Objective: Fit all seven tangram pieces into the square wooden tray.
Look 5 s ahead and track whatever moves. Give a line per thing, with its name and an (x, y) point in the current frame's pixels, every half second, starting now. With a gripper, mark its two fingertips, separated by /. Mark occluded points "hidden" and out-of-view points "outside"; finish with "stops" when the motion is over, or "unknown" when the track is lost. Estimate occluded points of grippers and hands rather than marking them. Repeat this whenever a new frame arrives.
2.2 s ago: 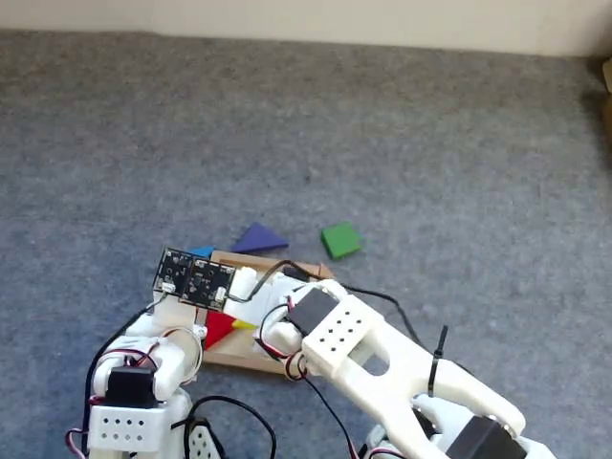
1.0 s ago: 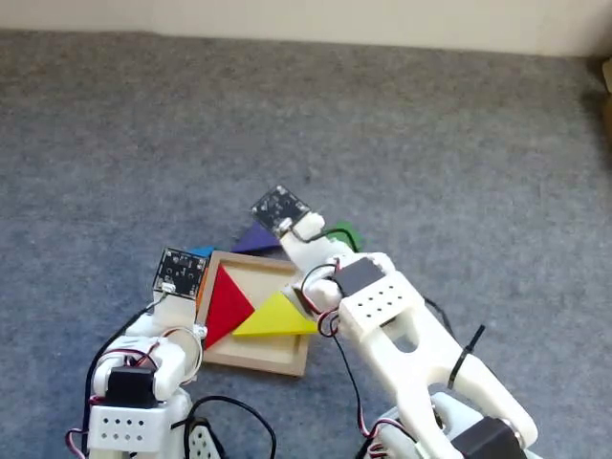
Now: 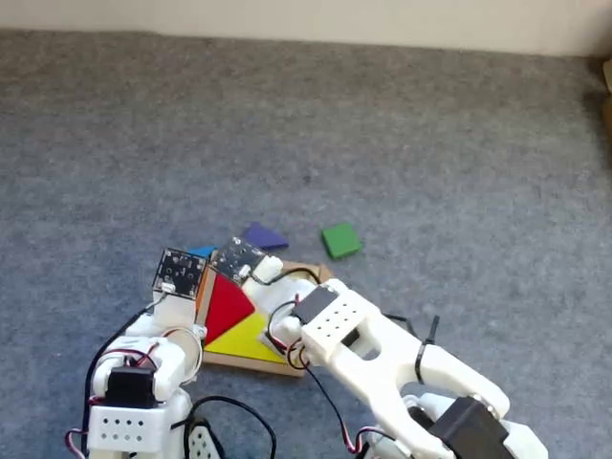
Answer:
square wooden tray: (257, 313) (267, 314) (284, 317) (300, 318) stops
large red triangle: (226, 307) (237, 309) (255, 314) (269, 316) stops
large yellow triangle: (251, 340) (264, 343) (284, 346) (302, 347) stops
right gripper: (271, 338)/(288, 314) (286, 335)/(303, 313) (311, 331)/(329, 312) (327, 328)/(346, 310) (334, 303)/(357, 288) (327, 267)/(357, 252) (318, 254)/(353, 238) (320, 254)/(357, 237) (326, 253)/(360, 237) (328, 263)/(359, 248) (325, 283)/(356, 268)

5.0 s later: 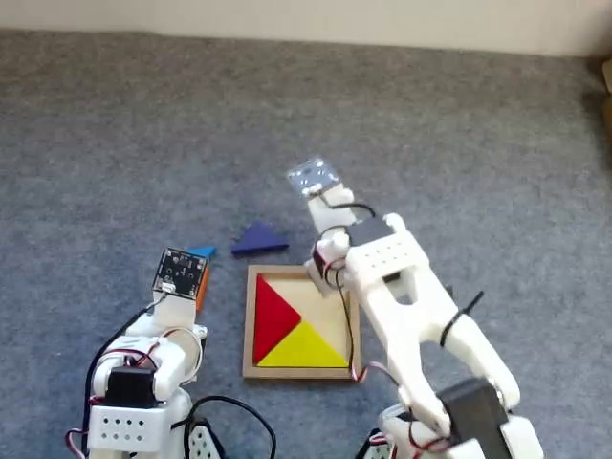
right gripper: (325, 283)/(356, 268) (317, 315)/(346, 298) (311, 324)/(338, 305) (311, 324)/(338, 305) (310, 326)/(342, 304) (322, 321)/(354, 300) (335, 310)/(367, 292) (347, 297)/(379, 284) (360, 284)/(392, 275) (364, 278)/(396, 273) (362, 273)/(393, 266)

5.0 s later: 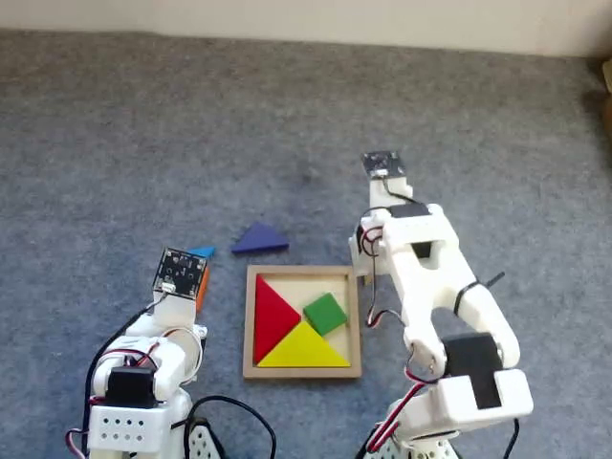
small tan triangle: (372, 268) (379, 264) (379, 264) (379, 264) (379, 264) (375, 275) (366, 301) (366, 303) hidden hidden hidden
right gripper: (362, 273)/(393, 266) (361, 272)/(390, 263) (362, 272)/(390, 262) (363, 272)/(390, 260) (364, 271)/(389, 258) (365, 272)/(390, 260) (368, 275)/(394, 263) (361, 293)/(387, 283) (356, 309)/(384, 299) (368, 302)/(394, 294) (364, 305)/(390, 294)

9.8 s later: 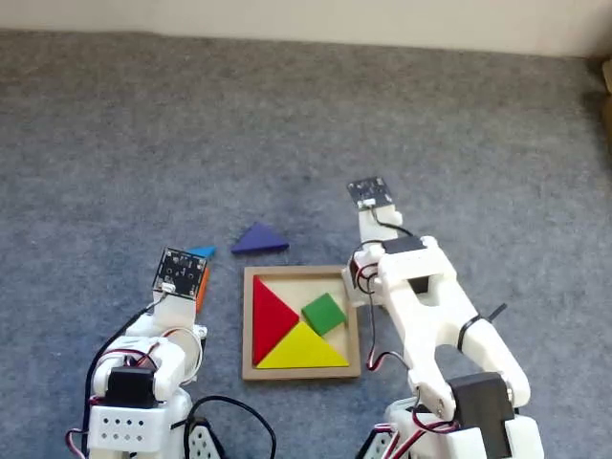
right gripper: (360, 302)/(385, 296) (363, 300)/(382, 296) (361, 304)/(379, 300) (358, 308)/(376, 304) (336, 323)/(354, 319) (329, 338)/(347, 334) (329, 341)/(350, 338) (341, 318)/(365, 315) (368, 300)/(389, 297) (379, 302)/(393, 300) (378, 311)/(387, 309)

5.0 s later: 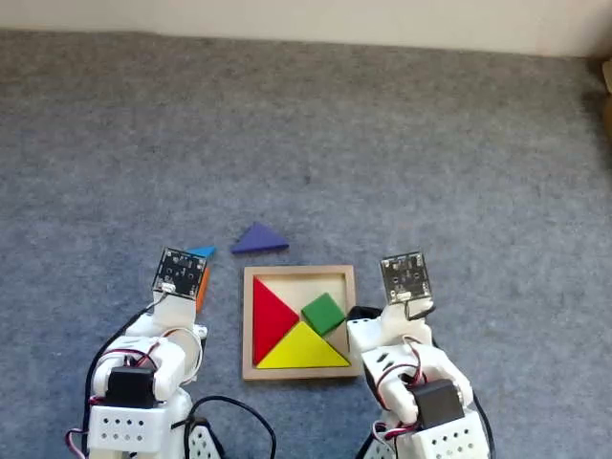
orange parallelogram: (190, 296) hidden hidden hidden (190, 296) (190, 296) (194, 295) (211, 287) (228, 279) (260, 280) (282, 280)
left gripper: (185, 308)/(177, 306) (190, 309)/(183, 307) (192, 309)/(185, 307) (169, 287)/(159, 284) (161, 280)/(147, 271) (184, 306)/(160, 285) (202, 305)/(177, 284) (218, 297)/(198, 277) (234, 289)/(219, 269) (265, 290)/(254, 269) (286, 291)/(278, 269)
right gripper: (378, 311)/(387, 309) (401, 322)/(409, 321) stops

